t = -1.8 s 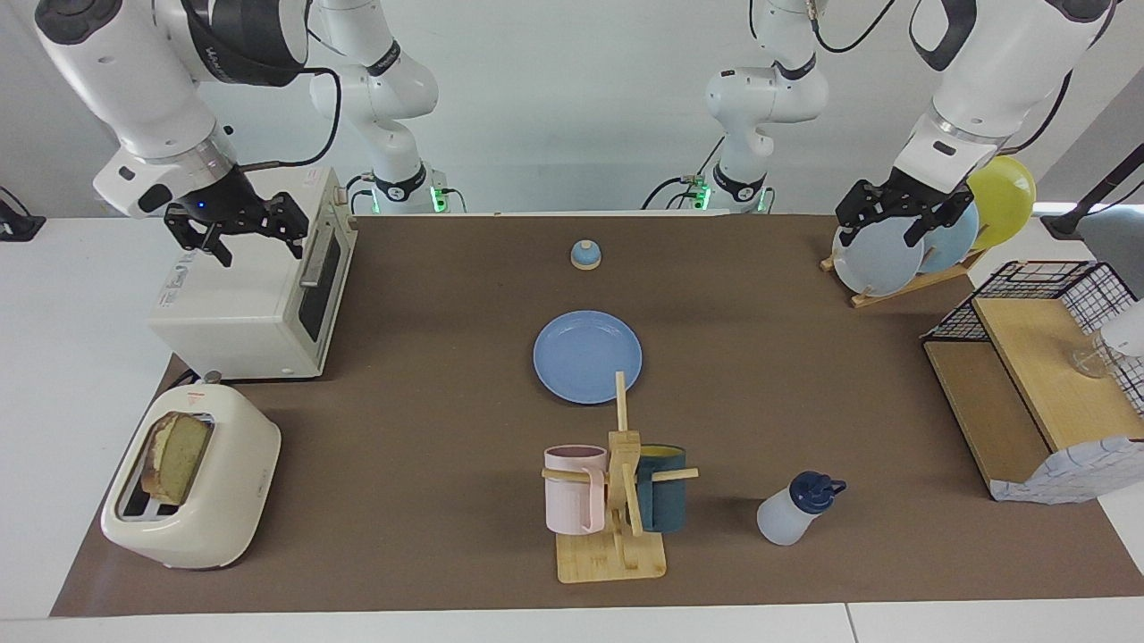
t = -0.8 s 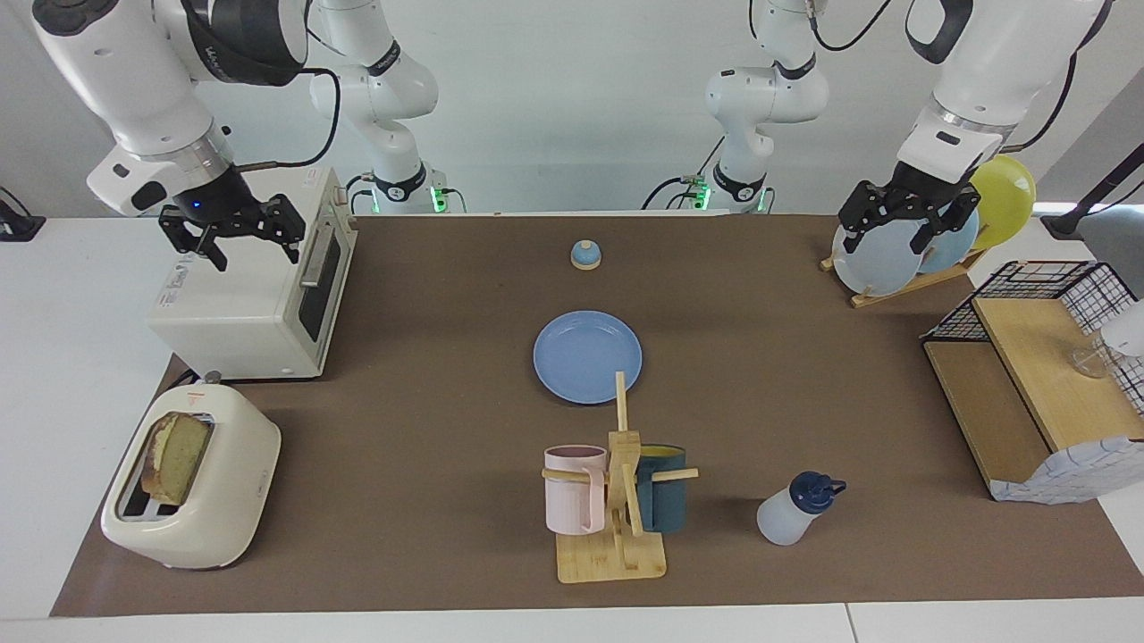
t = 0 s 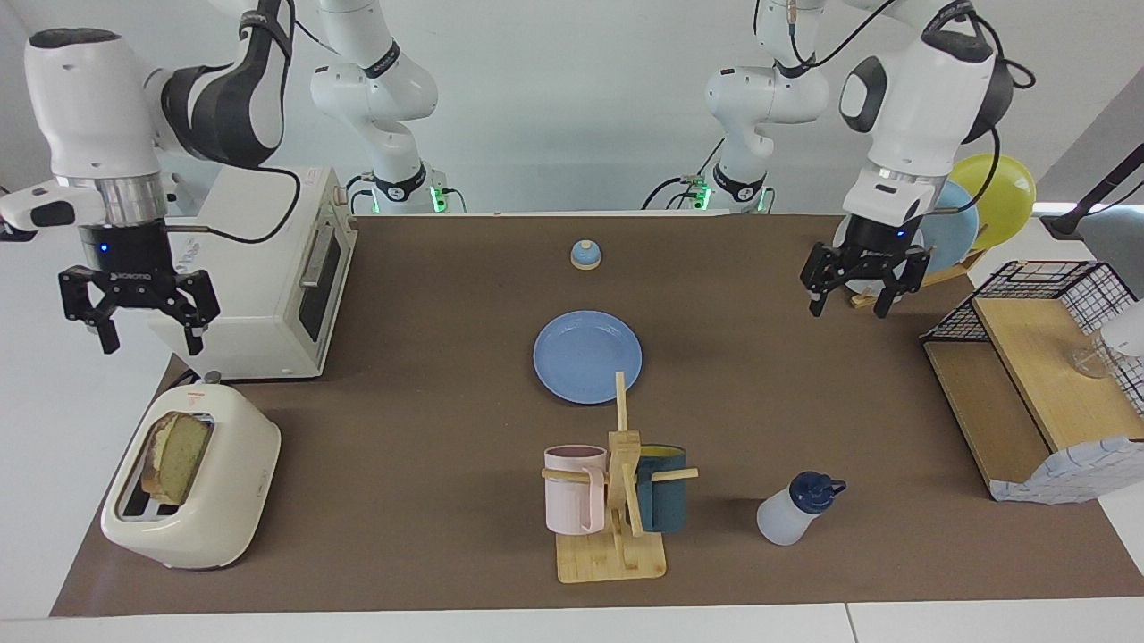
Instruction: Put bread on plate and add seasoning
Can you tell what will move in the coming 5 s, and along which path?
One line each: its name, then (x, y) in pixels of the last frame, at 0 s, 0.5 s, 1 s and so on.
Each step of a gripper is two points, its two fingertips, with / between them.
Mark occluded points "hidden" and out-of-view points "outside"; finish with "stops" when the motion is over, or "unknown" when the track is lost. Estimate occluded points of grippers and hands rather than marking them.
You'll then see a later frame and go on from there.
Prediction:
slice of bread: (175, 459) (175, 459) (177, 459) (174, 436) (197, 399) (382, 323) (470, 281) (586, 302) (611, 331) (600, 340) (586, 347)
robot's left gripper: (813, 320)/(872, 321) (743, 421)/(795, 423) (767, 462)/(821, 461) (753, 485)/(807, 482) (756, 496)/(811, 493) (762, 504)/(818, 501) (769, 510)/(825, 505) (776, 515)/(832, 510) (775, 516)/(829, 510) (791, 523)/(821, 520) (797, 503)/(822, 502)
robot's right gripper: (117, 362)/(195, 363) (149, 436)/(219, 435) (154, 448)/(172, 446) (174, 425)/(180, 424) (193, 369)/(200, 367) (381, 292)/(387, 290) (514, 253)/(519, 251) (578, 289)/(582, 288) (603, 321)/(606, 320) (590, 331)/(594, 330) (562, 342)/(566, 341)

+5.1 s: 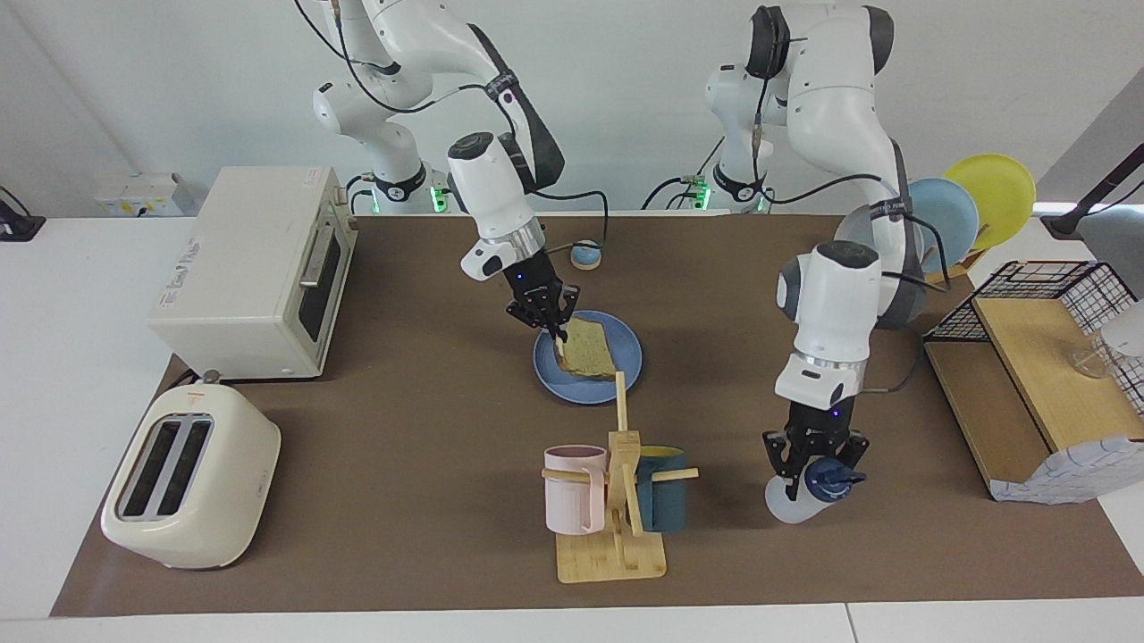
slice of bread: (584, 348) (570, 354) stops
seasoning bottle with blue cap: (808, 491) (751, 327) (752, 247) (738, 233) (727, 223) stops
robot's left gripper: (795, 491)/(821, 491) (738, 326)/(762, 336) (745, 242)/(760, 258) (726, 222)/(736, 238) (720, 221)/(729, 237) stops
robot's right gripper: (559, 343)/(563, 343) (543, 346)/(546, 345) (527, 339)/(561, 336) (534, 297)/(583, 283) (590, 230)/(639, 209) (657, 179)/(686, 163) (670, 197)/(693, 184) (682, 202)/(704, 190) (690, 199)/(695, 196) (692, 198)/(695, 196) (680, 201)/(697, 193)

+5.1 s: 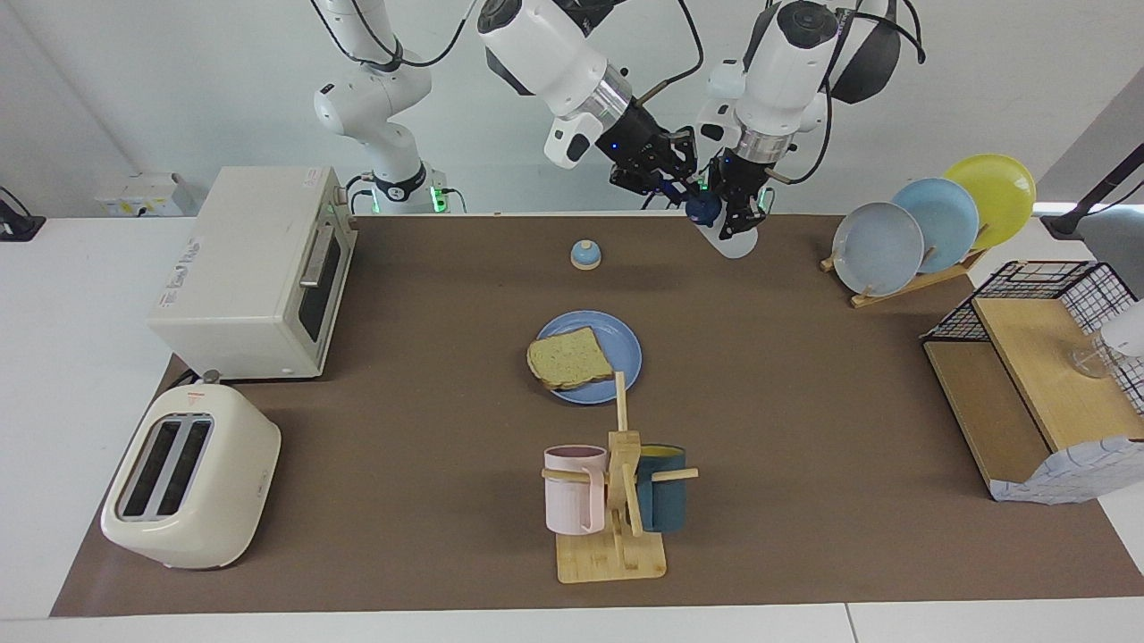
seasoning bottle with blue cap: (722, 223) (725, 226) (733, 244) (710, 258) (677, 280) (670, 294) (644, 308) (631, 316) (656, 339) (621, 321) (671, 349)
robot's left gripper: (715, 221)/(725, 237) (721, 224)/(733, 239) (727, 242)/(740, 256) (703, 257)/(713, 271) (678, 279)/(683, 292) (680, 300)/(685, 312) (659, 310)/(658, 321) (644, 322)/(642, 333) (671, 342)/(670, 354) (632, 320)/(627, 331) (681, 348)/(681, 361)
robot's right gripper: (665, 208)/(692, 198) (497, 249)/(554, 239) (300, 232)/(363, 233) (290, 241)/(353, 242) (270, 252)/(335, 251) (258, 251)/(322, 249) stops

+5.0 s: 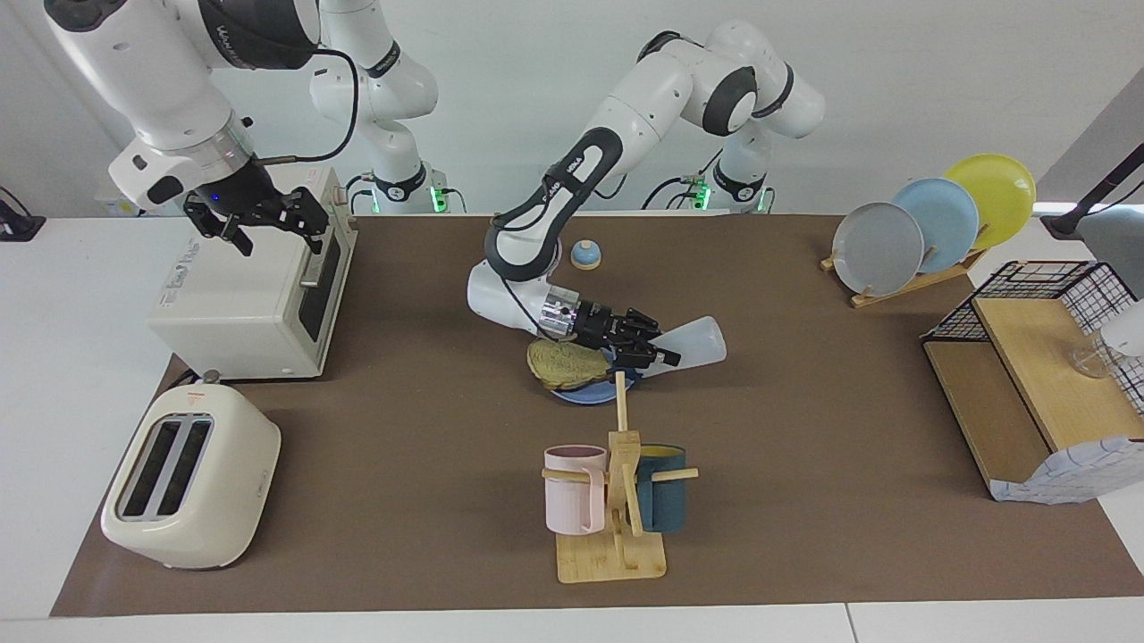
seasoning bottle with blue cap: (672, 350) (635, 325) (688, 279) (757, 266) (789, 325) (802, 392) (785, 435) (780, 465) (788, 472) stops
robot's left gripper: (681, 348)/(680, 361) (646, 325)/(643, 337) (693, 270)/(703, 279) (760, 260)/(786, 267) (794, 355)/(823, 360) (788, 401)/(815, 404) (768, 451)/(794, 455) (764, 473)/(789, 477) (783, 478)/(805, 482) (779, 481)/(807, 486) (769, 473)/(828, 481)

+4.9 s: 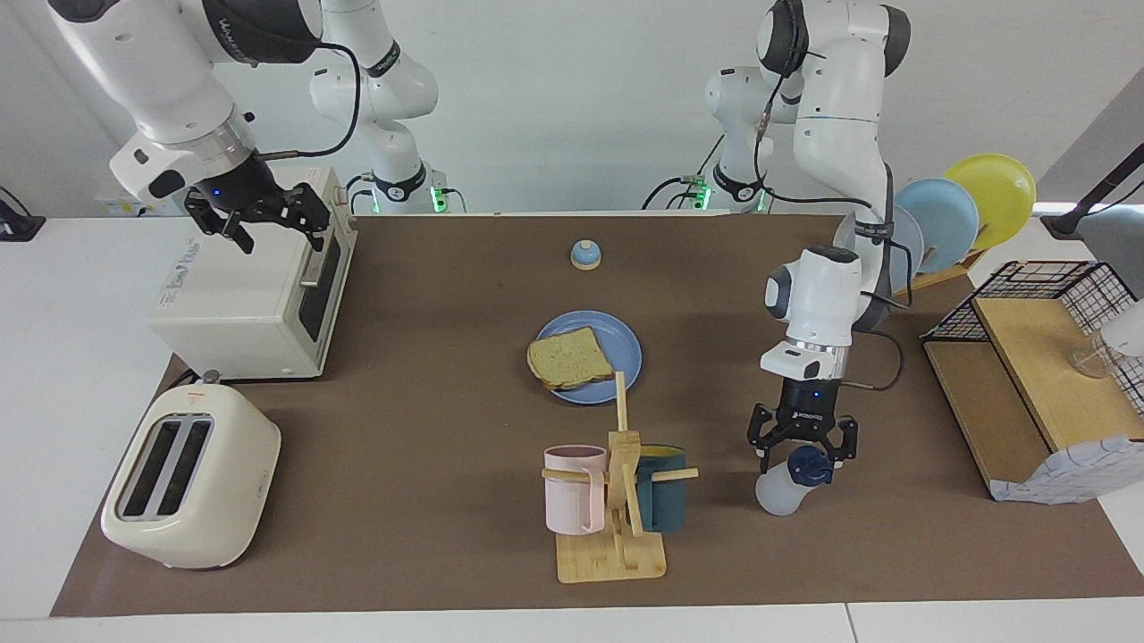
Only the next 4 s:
robot's left gripper: (769, 473)/(828, 481) (763, 460)/(819, 468) (691, 387)/(744, 399) (704, 309)/(764, 317) (823, 260)/(886, 268) (872, 229)/(938, 238) (875, 217)/(942, 225) (889, 193)/(954, 197) (869, 236)/(930, 240)

